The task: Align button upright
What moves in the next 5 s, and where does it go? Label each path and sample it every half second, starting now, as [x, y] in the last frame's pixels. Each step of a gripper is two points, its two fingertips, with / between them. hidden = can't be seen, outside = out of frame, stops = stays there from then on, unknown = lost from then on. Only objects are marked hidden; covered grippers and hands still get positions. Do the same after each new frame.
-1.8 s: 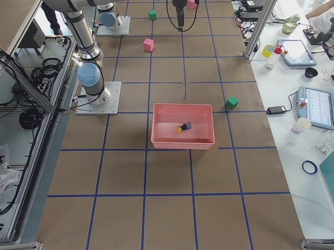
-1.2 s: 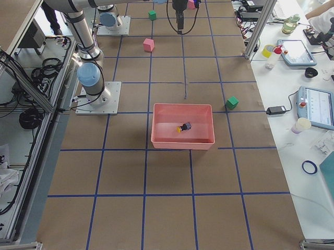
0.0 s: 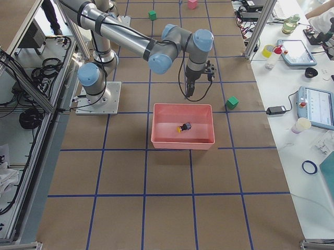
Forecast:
robot's right gripper: [188, 83]/[188, 96] [188, 105]/[188, 118] [187, 112]/[187, 125] [187, 112]/[188, 125] [188, 112]/[191, 125] [188, 115]/[192, 128] [185, 115]/[189, 128] [183, 116]/[188, 128] stops

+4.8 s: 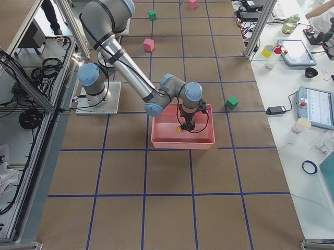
yellow-capped black push button: [184, 127] [184, 127] [184, 127] [185, 124] [187, 121] [188, 118] [191, 103] [194, 85] [190, 67] [186, 50] [184, 50]
robot's right gripper: [182, 117]/[188, 129] [181, 117]/[188, 130] [181, 117]/[188, 129] [183, 122]/[186, 127] [185, 121]/[188, 127] [189, 117]/[192, 122] [194, 100]/[198, 105] [197, 81]/[199, 87] [194, 59]/[195, 63] [189, 48]/[190, 52] [185, 48]/[186, 52]

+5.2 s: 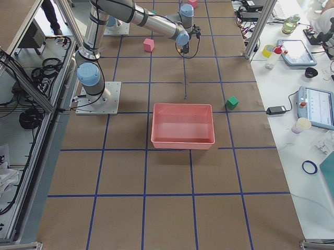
robot's left gripper: outside outside outside outside outside outside [173, 3]/[173, 7] [179, 20]/[178, 25] [180, 33]/[181, 38] [181, 43]/[181, 49] [179, 48]/[180, 55]
robot's right gripper: [185, 49]/[185, 53] [184, 51]/[185, 55] [183, 47]/[185, 55] [189, 35]/[190, 44] [188, 29]/[189, 40] [182, 25]/[184, 36] [182, 27]/[185, 37] [182, 28]/[184, 38] stops

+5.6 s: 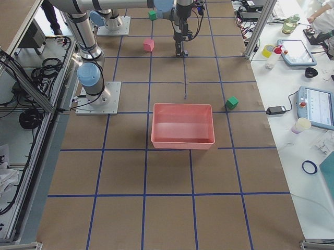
yellow-capped black push button: [182, 54] [181, 53] [181, 50] [180, 46] [179, 44] [179, 45] [178, 47] [177, 48] [177, 50] stops
robot's left gripper: [177, 53]/[178, 57] [175, 54]/[176, 57] [173, 49]/[175, 51] [175, 47]/[179, 48] [176, 43]/[181, 43] [177, 43]/[182, 42] [176, 45]/[181, 44] [175, 47]/[180, 46] [174, 48]/[179, 47] [173, 48]/[179, 47] [172, 44]/[182, 44]

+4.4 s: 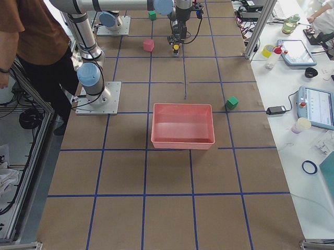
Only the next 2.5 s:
robot's left gripper: [174, 48]/[179, 47] [171, 46]/[181, 45] [176, 34]/[188, 35] [183, 18]/[194, 19] outside/[188, 5] outside

